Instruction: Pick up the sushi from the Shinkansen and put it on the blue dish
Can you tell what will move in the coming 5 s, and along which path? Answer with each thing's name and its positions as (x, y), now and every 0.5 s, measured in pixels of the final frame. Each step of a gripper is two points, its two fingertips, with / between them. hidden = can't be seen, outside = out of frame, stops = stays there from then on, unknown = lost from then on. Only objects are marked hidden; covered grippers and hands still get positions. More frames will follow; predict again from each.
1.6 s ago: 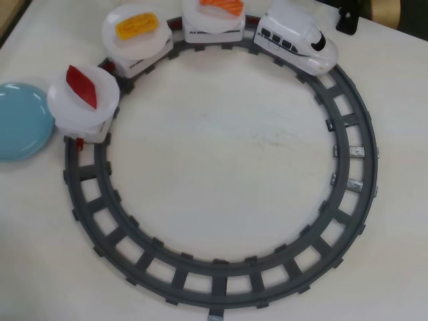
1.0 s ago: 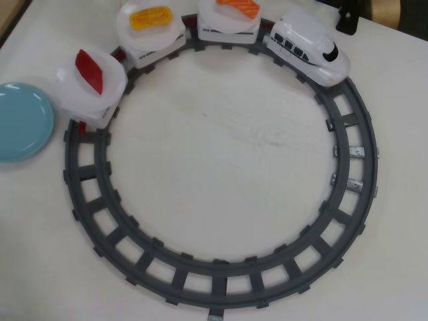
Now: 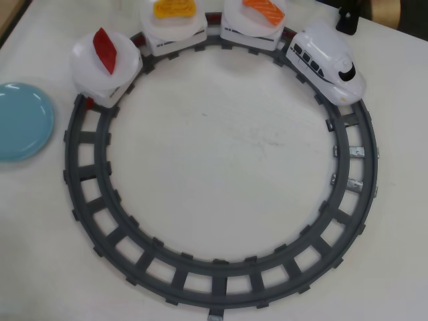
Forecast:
orange salmon sushi: (264, 9) (276, 13) (288, 18) (299, 23) (310, 30) (321, 38) (331, 46) (340, 56) (348, 67) (355, 78) (362, 89)
yellow egg sushi: (175, 8) (187, 5) (200, 3) (213, 2) (225, 3) (239, 4) (252, 6) (265, 9) (277, 13) (289, 17) (301, 22)
red tuna sushi: (105, 50) (114, 41) (124, 32) (135, 25) (146, 18) (158, 13) (171, 9) (184, 6) (196, 5) (208, 4) (221, 4)
white toy Shinkansen engine: (326, 64) (334, 74) (341, 84) (347, 94) (353, 105) (357, 117) (361, 130) (364, 143) (364, 156) (364, 169) (363, 182)
white robot gripper: outside outside outside (80, 181)/(78, 187) (130, 204)/(127, 210) (149, 208)/(145, 215) (156, 203)/(150, 213) (160, 197)/(150, 213) (163, 198)/(153, 215) (167, 202)/(156, 219) (169, 205)/(158, 221)

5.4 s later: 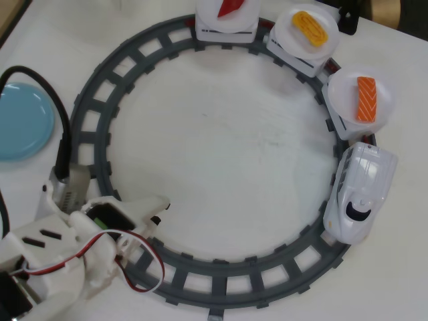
orange salmon sushi: (366, 99) (370, 112) (372, 125) (374, 138) (374, 152) (373, 166) (370, 179) (365, 192) (360, 205) (352, 217) (344, 229)
yellow egg sushi: (310, 28) (320, 35) (330, 44) (339, 54) (348, 64) (355, 75) (361, 86) (366, 98) (370, 111) (373, 124) (374, 138)
red tuna sushi: (231, 4) (245, 5) (260, 6) (274, 8) (286, 13) (298, 19) (309, 25) (320, 33) (330, 41) (340, 50) (348, 61)
white toy Shinkansen engine: (360, 192) (356, 204) (349, 216) (342, 227) (333, 238) (323, 247) (311, 256) (299, 265) (286, 271) (271, 276) (255, 280)
white robot gripper: (169, 205)/(158, 221) (169, 205)/(158, 221) (169, 205)/(158, 221) (169, 205)/(158, 221) (169, 205)/(158, 221) (169, 207)/(158, 223) (177, 219)/(166, 236) (186, 238)/(175, 255) (197, 254)/(190, 276) (187, 265)/(197, 283) (194, 272)/(195, 304)

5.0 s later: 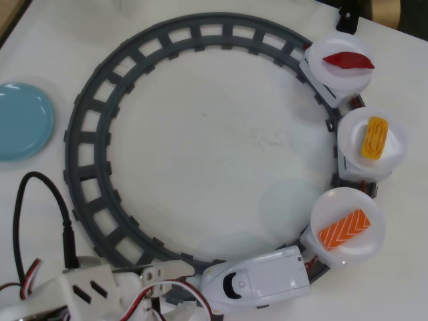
orange salmon sushi: (344, 229) (334, 240) (323, 250) (310, 259) (296, 266) (281, 271) (266, 276) (250, 279) (235, 280) (219, 282) (203, 279)
yellow egg sushi: (374, 138) (374, 152) (373, 165) (369, 179) (365, 192) (359, 204) (351, 217) (342, 228) (331, 239) (321, 249) (309, 257)
red tuna sushi: (348, 61) (356, 72) (363, 84) (369, 98) (373, 111) (376, 125) (377, 139) (377, 153) (375, 167) (374, 181) (369, 195)
white toy Shinkansen engine: (255, 280) (239, 282) (222, 283) (206, 282) (190, 279) (175, 274) (160, 267) (146, 260) (134, 251) (121, 242) (111, 231)
white robot gripper: (194, 272)/(195, 304) (175, 253)/(189, 302) (173, 251)/(190, 301) (170, 252)/(189, 301) (170, 252)/(188, 301) (178, 251)/(190, 301) (196, 249)/(197, 298) (211, 250)/(205, 297) (225, 252)/(215, 297) (239, 255)/(225, 297) (218, 263)/(209, 295)

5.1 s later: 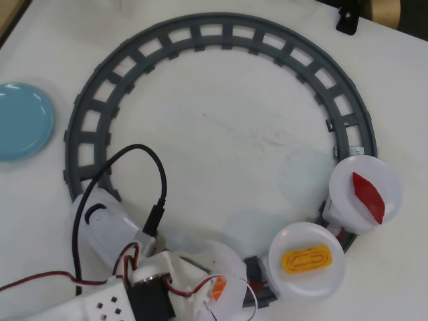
orange salmon sushi: (200, 279) (195, 275) (139, 197) (51, 152) (15, 125) (4, 105) (10, 101) (16, 112) (21, 123) stops
yellow egg sushi: (306, 259) (296, 264) (282, 270) (266, 275) (250, 277) (233, 278) (216, 278) (199, 275) (182, 272) (166, 265) (152, 258)
red tuna sushi: (368, 197) (365, 207) (358, 219) (349, 231) (338, 243) (326, 253) (313, 262) (297, 270) (281, 278) (263, 282) (246, 284)
white toy Shinkansen engine: (109, 229) (104, 223) (99, 212) (94, 201) (89, 187) (86, 173) (84, 160) (83, 146) (82, 132) (84, 118) (87, 106)
white robot gripper: (213, 265)/(206, 294) (209, 265)/(199, 289) (137, 185)/(137, 210) (45, 142)/(51, 165) (11, 115)/(19, 136) (2, 96)/(10, 116) (4, 88)/(13, 106) outside outside outside outside

